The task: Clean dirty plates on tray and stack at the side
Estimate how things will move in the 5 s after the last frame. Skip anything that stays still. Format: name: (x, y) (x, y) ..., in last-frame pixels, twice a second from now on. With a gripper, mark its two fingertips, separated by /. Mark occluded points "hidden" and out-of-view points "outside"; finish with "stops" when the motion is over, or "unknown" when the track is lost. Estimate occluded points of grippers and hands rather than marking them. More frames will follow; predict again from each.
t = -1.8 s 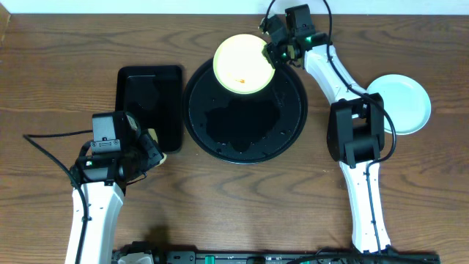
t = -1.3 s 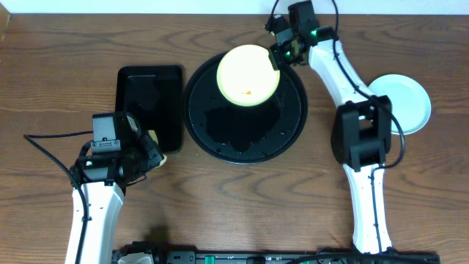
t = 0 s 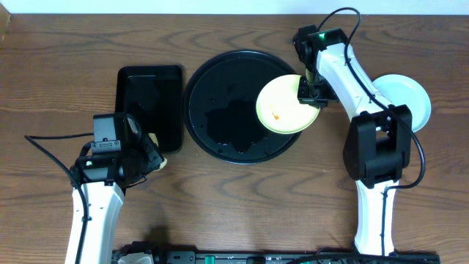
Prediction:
yellow plate: (288, 104) (288, 105) (288, 106) (288, 106) (288, 105) (277, 100) (263, 98) (269, 105) (275, 110) (276, 114) (280, 110)
green and yellow sponge: (155, 151) (155, 151) (155, 151) (155, 151) (155, 150) (155, 144) (160, 134) (175, 126) (201, 112) (241, 110) (255, 109)
robot's left gripper: (154, 158)/(156, 156) (154, 157)/(156, 156) (154, 157)/(156, 156) (154, 157)/(156, 156) (154, 157)/(156, 156) (153, 150)/(155, 149) (160, 136)/(162, 135) (172, 133)/(174, 133) (197, 111)/(199, 110) (247, 121)/(249, 121) (256, 112)/(257, 112)
robot's right gripper: (321, 108)/(321, 108) (310, 106)/(323, 105) (319, 91)/(333, 90) (312, 97)/(320, 96) (315, 102)/(315, 102) (315, 79)/(315, 79) (292, 91)/(292, 91) (301, 94)/(301, 94) (305, 106)/(305, 106) (304, 109)/(304, 109) (312, 103)/(312, 103)

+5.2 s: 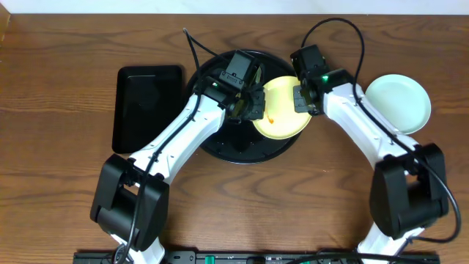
yellow plate: (282, 108) (291, 113) stops
green and yellow sponge: (256, 103) (271, 107) (274, 111) (275, 115) (278, 118) (281, 122) (283, 124) (282, 124) (282, 120) (283, 116) (282, 114)
robot's left gripper: (255, 108)/(257, 108) (268, 114)/(269, 114) (274, 119)/(276, 120) (276, 123)/(277, 123) (281, 132)/(283, 132) (282, 133)/(283, 133) (282, 133)/(284, 134) (281, 131)/(282, 132) (279, 126)/(281, 127) (278, 119)/(280, 119) (275, 114)/(277, 114)
robot's right gripper: (314, 100)/(314, 100) (325, 108)/(325, 108) (323, 114)/(323, 114) stops

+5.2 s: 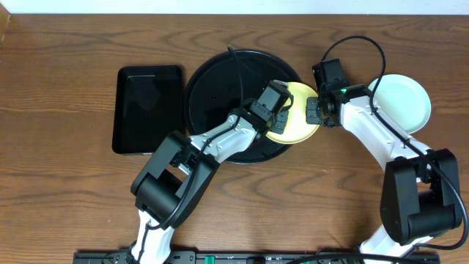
yellow plate: (289, 113) (289, 113) (288, 114) (287, 114) (287, 115) (274, 78) (259, 40) (271, 44) (303, 62) (390, 70) (404, 93)
green and yellow sponge: (282, 114) (281, 110) (273, 99) (266, 88) (258, 77) (169, 83) (149, 95) (156, 99) (157, 101) stops
robot's left gripper: (275, 113)/(277, 114) (275, 108)/(277, 108) (273, 104)/(275, 104) (277, 95)/(279, 96) (256, 61)/(258, 61) (158, 86)/(160, 85) (150, 103)/(151, 102) (156, 104)/(157, 103) (156, 107)/(158, 106) stops
robot's right gripper: (320, 115)/(320, 115) (320, 115)/(320, 115) (320, 115)/(320, 115) (320, 115)/(320, 115) (319, 115)/(319, 115) (310, 75)/(310, 75) (278, 31)/(278, 31) (287, 35)/(287, 35) (330, 56)/(330, 56) (438, 83)/(438, 83) (434, 93)/(449, 106)

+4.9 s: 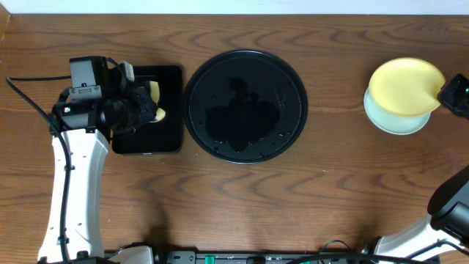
yellow plate: (407, 87) (398, 104) stops
green and yellow sponge: (155, 102) (149, 105) (145, 112) (146, 122) (148, 121) (142, 124) (136, 127) (135, 127) (142, 125) (150, 122) (153, 121)
robot's left gripper: (154, 107)/(155, 107) (141, 106)/(143, 105) (141, 114)/(145, 112) (132, 112)/(155, 104) (155, 107)/(160, 105) (154, 118)/(159, 117) (125, 117)/(137, 112) (130, 121)/(144, 115) (142, 123)/(143, 123) (152, 116)/(159, 114) (148, 116)/(165, 112)
robot's right gripper: (441, 97)/(445, 100) (401, 85)/(422, 98) (319, 90)/(344, 93) (304, 93)/(335, 92) (303, 104)/(336, 104) (303, 111)/(335, 111) stops

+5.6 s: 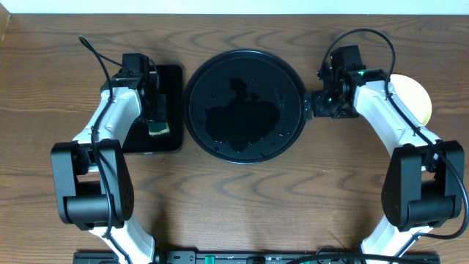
green and yellow sponge: (158, 120) (158, 120) (152, 118) (149, 117) stops
robot's left gripper: (145, 115)/(163, 115) (144, 123)/(165, 121) (139, 119)/(156, 117) (135, 118)/(159, 115) (140, 106)/(168, 102) (137, 100)/(166, 96) stops
robot's right gripper: (303, 112)/(335, 112) (303, 113)/(335, 112) (303, 113)/(335, 112) (305, 113)/(337, 113) (307, 99)/(341, 98) (307, 99)/(341, 98) (307, 99)/(341, 98) (307, 99)/(341, 98) (307, 100)/(341, 99) (361, 88)/(417, 81) (401, 145)/(462, 147)

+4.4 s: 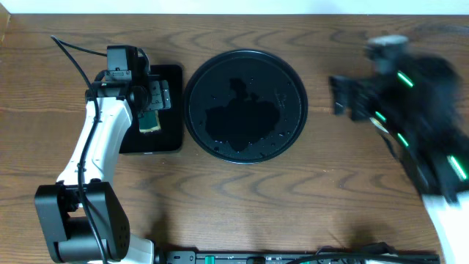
robot's left gripper: (137, 100)/(167, 96) (137, 100)/(167, 96) (137, 100)/(167, 96) (137, 100)/(167, 96) (137, 100)/(167, 96) (137, 100)/(167, 96) (130, 92)/(162, 88) (77, 94)/(125, 90) (112, 156)/(150, 153) (108, 140)/(147, 139) (126, 138)/(162, 140)
robot's right gripper: (337, 79)/(385, 73) (411, 145)/outside (363, 138)/(412, 135) (340, 149)/(381, 146) stops

